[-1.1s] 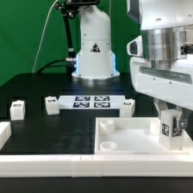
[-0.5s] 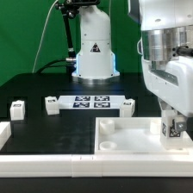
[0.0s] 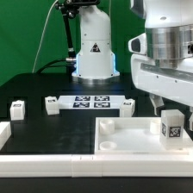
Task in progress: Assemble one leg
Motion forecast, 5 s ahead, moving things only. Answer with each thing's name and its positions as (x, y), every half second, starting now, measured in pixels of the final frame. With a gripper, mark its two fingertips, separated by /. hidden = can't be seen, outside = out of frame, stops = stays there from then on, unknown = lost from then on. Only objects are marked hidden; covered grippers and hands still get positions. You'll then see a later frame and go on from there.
gripper: (162, 117)/(190, 127) (154, 120)/(191, 124) (151, 123)/(188, 120) (161, 122)/(177, 121) (163, 121)/(180, 122) (166, 120)/(180, 124) (170, 120)/(178, 125) (168, 118)/(188, 127) (157, 120)/(191, 125) (155, 122)/outside (155, 123)/(189, 121)

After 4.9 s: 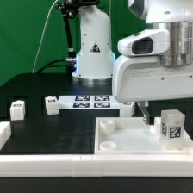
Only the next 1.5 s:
white table leg with tags: (172, 130) (171, 130) (167, 130) (154, 129)
white square tabletop: (141, 138) (140, 138) (138, 138) (126, 136)
gripper: (154, 124)/(190, 120) (164, 123)/(180, 121) (161, 122)/(179, 123) (146, 120)/(161, 123)

